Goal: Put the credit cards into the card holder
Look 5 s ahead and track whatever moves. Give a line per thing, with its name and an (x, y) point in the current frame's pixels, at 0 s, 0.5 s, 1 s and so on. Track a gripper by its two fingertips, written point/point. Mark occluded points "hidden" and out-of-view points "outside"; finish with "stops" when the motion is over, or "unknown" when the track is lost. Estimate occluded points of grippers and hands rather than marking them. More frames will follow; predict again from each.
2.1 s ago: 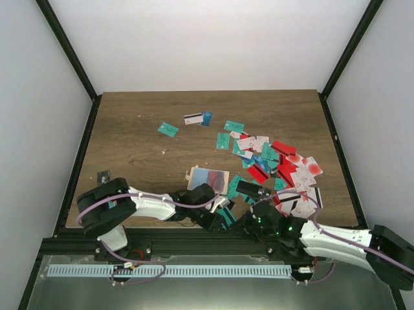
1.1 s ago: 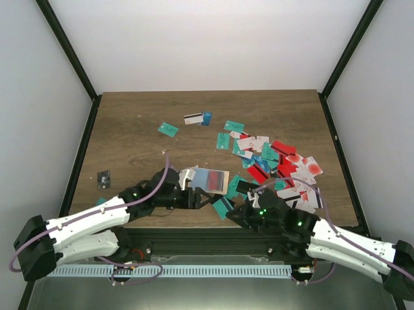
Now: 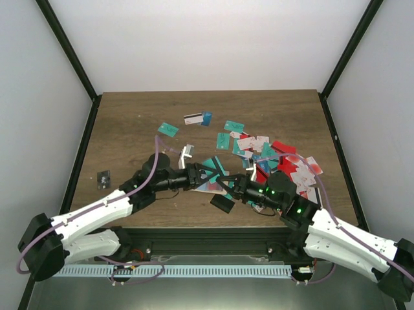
teal card with black stripe: (213, 169) (207, 161) (208, 168) (209, 175) (213, 181) (215, 184) (210, 180) (210, 177) (208, 179) (205, 178) (202, 178)
robot's left gripper: (215, 175)/(218, 172) (211, 166)/(211, 165) (212, 177)/(212, 177) (211, 179)/(212, 179) (195, 176)/(203, 176) (190, 181)/(193, 181) (187, 175)/(189, 175) (186, 175)/(187, 176) (185, 177)/(187, 177) stops
robot's right gripper: (217, 178)/(217, 179) (219, 168)/(224, 175) (213, 168)/(215, 170) (212, 172)/(212, 172) (218, 178)/(219, 178) (218, 182)/(218, 182) (212, 177)/(213, 177) (212, 173)/(212, 174) (211, 177)/(212, 177) (208, 175)/(208, 175) (205, 176)/(205, 176)

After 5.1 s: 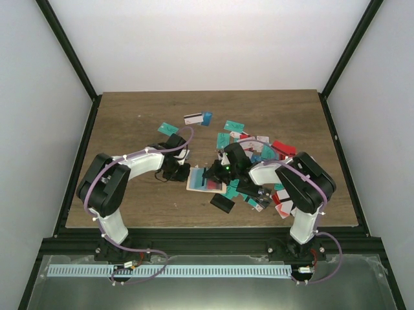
robot's left gripper: (185, 179)/(187, 179) (186, 179)/(187, 179) (186, 179)/(187, 179) (186, 179)/(187, 179) (186, 179)/(187, 179) (187, 181)/(189, 181) (186, 182)/(188, 182) (190, 178)/(192, 178) (193, 178)/(197, 178) (191, 180)/(199, 179) (193, 183)/(199, 182)
robot's right gripper: (204, 175)/(204, 175) (204, 176)/(204, 176) (203, 177)/(203, 177) (202, 178)/(202, 178) (197, 174)/(202, 178) (196, 170)/(207, 180) (195, 172)/(210, 181) (199, 176)/(210, 181) (199, 179)/(208, 184) stops

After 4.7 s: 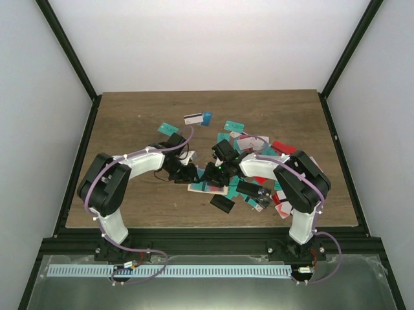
teal card with black stripe: (199, 181) (199, 181) (199, 181) (199, 178) (197, 175) (202, 176) (208, 177) (211, 178) (211, 178) (211, 178) hidden
robot's left gripper: (192, 182)/(199, 182) (194, 183)/(200, 182) (197, 184)/(200, 183) (200, 181)/(200, 181) (196, 176)/(197, 176) (198, 178)/(201, 179) (208, 180)/(216, 182) (210, 173)/(221, 173) (207, 191)/(217, 193) (212, 194)/(221, 197) (216, 199)/(223, 202)
robot's right gripper: (201, 181)/(207, 184) (201, 181)/(207, 184) (201, 181)/(207, 184) (201, 176)/(210, 180) (219, 180)/(226, 184) (219, 183)/(225, 186) (224, 179)/(231, 182) (226, 176)/(234, 180) (231, 198)/(240, 203) (228, 198)/(237, 203) (223, 205)/(231, 209)

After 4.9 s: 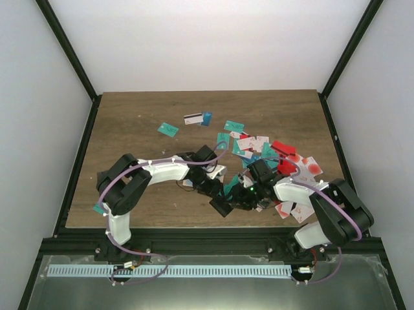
black card: (221, 206) (220, 220) (221, 221) (222, 223) (223, 225) (223, 221) (220, 188) (216, 155) (216, 141) (214, 138) (213, 146)
teal VIP card: (229, 192) (226, 200) stops
robot's left gripper: (216, 196)/(224, 199) (215, 210)/(221, 213) (213, 214)/(220, 217) (213, 216)/(219, 218) (213, 219)/(219, 222) (212, 219)/(218, 221) (206, 180)/(214, 181) (202, 148)/(208, 145) (205, 143)/(211, 139) (210, 137)/(211, 136) (210, 142)/(210, 142)
robot's right gripper: (224, 201)/(232, 206) (222, 215)/(230, 220) (230, 225)/(239, 230) (227, 227)/(235, 233) (224, 224)/(230, 230) (227, 225)/(227, 226) (223, 202)/(223, 203) (218, 155)/(218, 155) (218, 143)/(218, 143) (215, 141)/(215, 141) (219, 147)/(222, 152)

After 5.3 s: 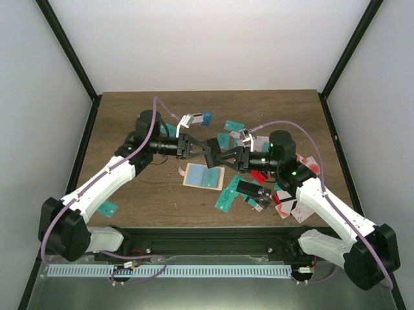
black card: (213, 152) (213, 155) (217, 170) (211, 175) (209, 175) stops
robot's left gripper: (210, 150)/(211, 150) (210, 152)/(211, 152) (197, 163)/(204, 163) (183, 173)/(193, 174) (177, 170)/(188, 171) (169, 166)/(185, 168) (178, 170)/(187, 171) (184, 175)/(186, 175) (179, 178)/(188, 178) (184, 175)/(191, 175) (185, 175)/(190, 175)
robot's right gripper: (217, 157)/(220, 159) (216, 161)/(217, 161) (220, 174)/(220, 175) (214, 181)/(214, 181) (208, 177)/(208, 177) (209, 179)/(209, 179) stops

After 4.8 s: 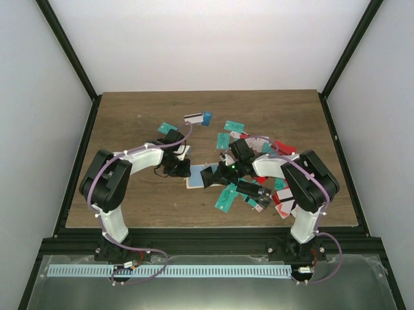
black card: (208, 177) (204, 174) (201, 173) stops
robot's right gripper: (210, 181)/(210, 181) (206, 178)/(206, 178) (204, 177)/(204, 177) (202, 178)/(202, 178) (200, 178)/(201, 178) (198, 178)/(199, 179) (194, 176)/(201, 181) (194, 173)/(205, 177) (195, 172)/(206, 176) (193, 174)/(203, 176) (196, 173)/(206, 175)

